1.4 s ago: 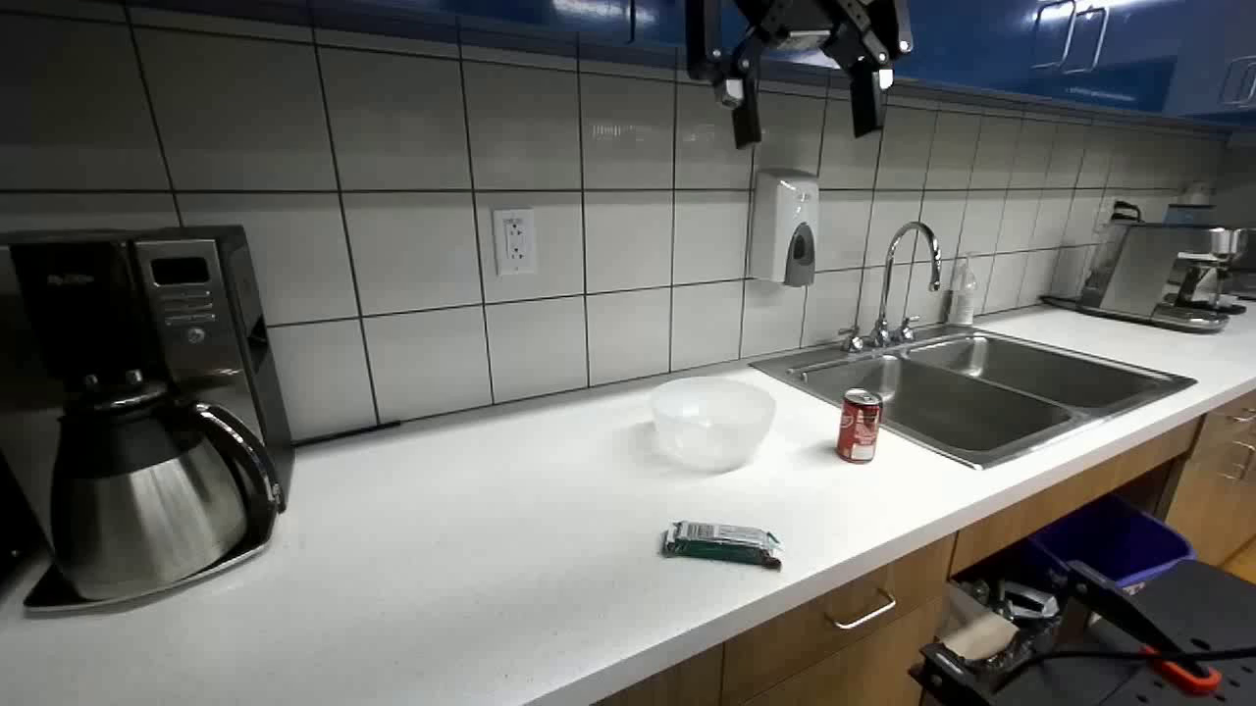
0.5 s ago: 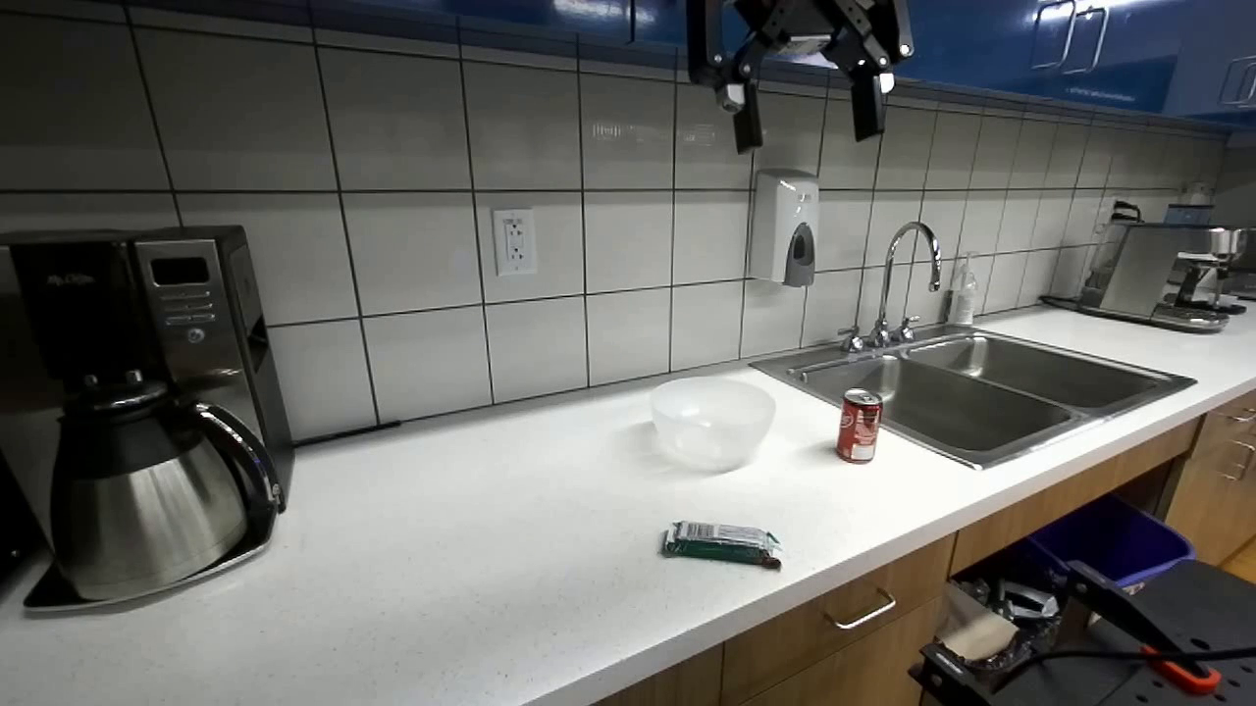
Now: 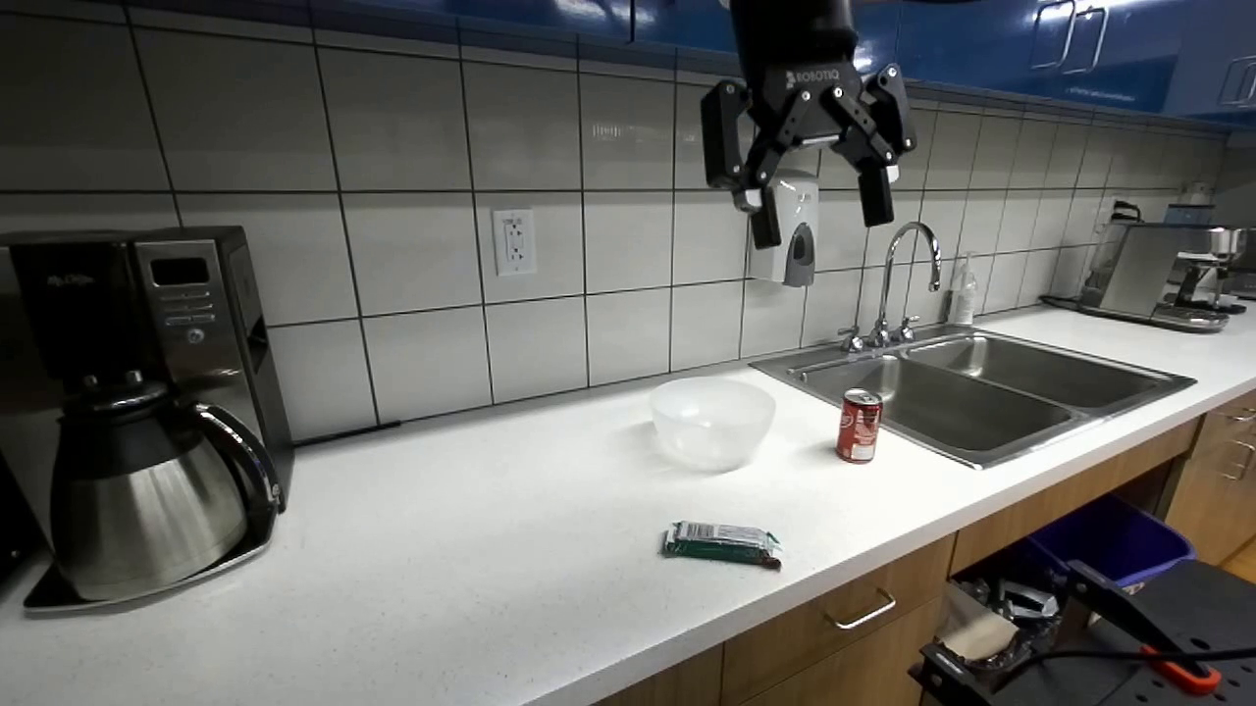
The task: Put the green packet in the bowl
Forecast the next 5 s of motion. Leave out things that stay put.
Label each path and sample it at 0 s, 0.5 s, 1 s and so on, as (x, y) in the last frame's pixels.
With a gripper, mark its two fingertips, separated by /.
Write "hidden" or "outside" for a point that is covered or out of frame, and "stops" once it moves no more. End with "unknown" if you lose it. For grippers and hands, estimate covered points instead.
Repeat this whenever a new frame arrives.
gripper: (870, 225)/(773, 245) (852, 294)/(779, 323) (821, 357)/(771, 389) (791, 399)/(750, 430) (771, 424)/(735, 455) (754, 461)/(723, 494) (746, 497)/(720, 535) (745, 506)/(725, 547) (745, 507)/(726, 548) (738, 506)/(725, 549) (726, 514)/(723, 559)

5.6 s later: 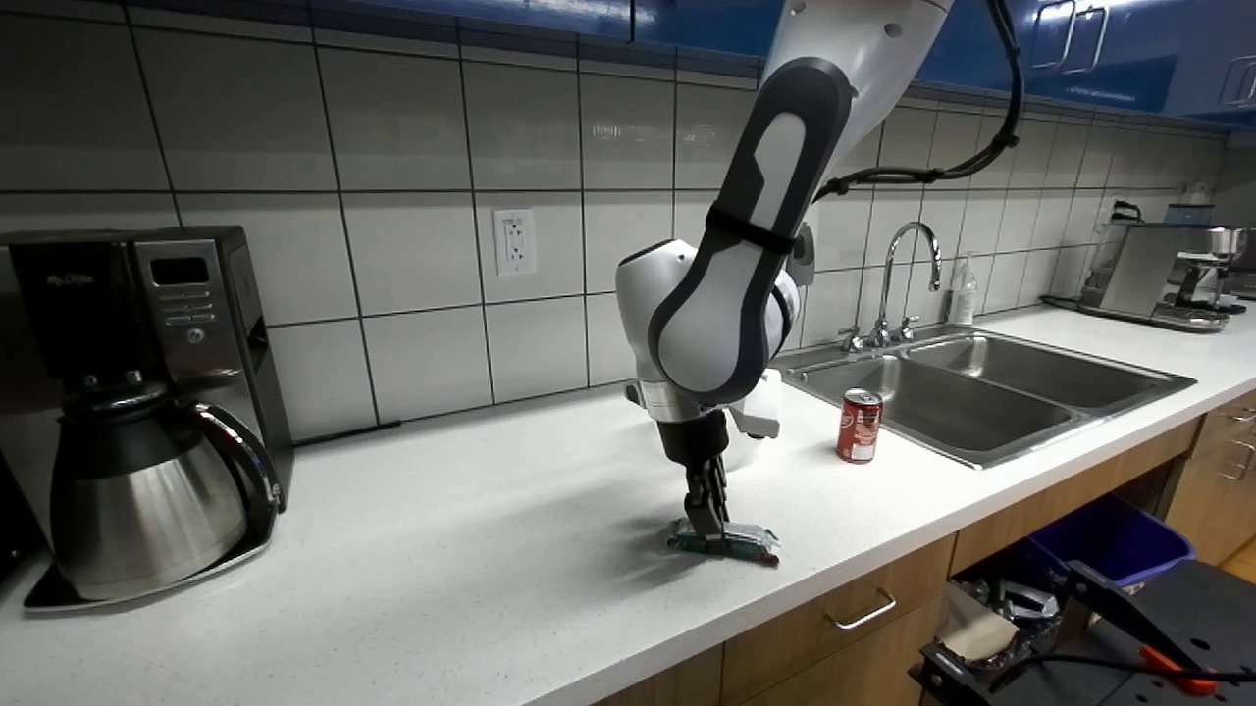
green packet: (722, 541) (722, 528) (725, 473) (746, 414) (767, 370) (758, 361) (740, 379) (724, 407) (707, 434) stops
gripper: (720, 529)/(719, 549) (720, 520)/(719, 539) (718, 467)/(716, 485) (742, 403)/(740, 419) (774, 360)/(769, 373) (758, 351)/(752, 363) (743, 361)/(735, 372) (731, 378)/(722, 389) (728, 371)/(707, 396) (711, 373)/(687, 398) (741, 375)/(712, 400)

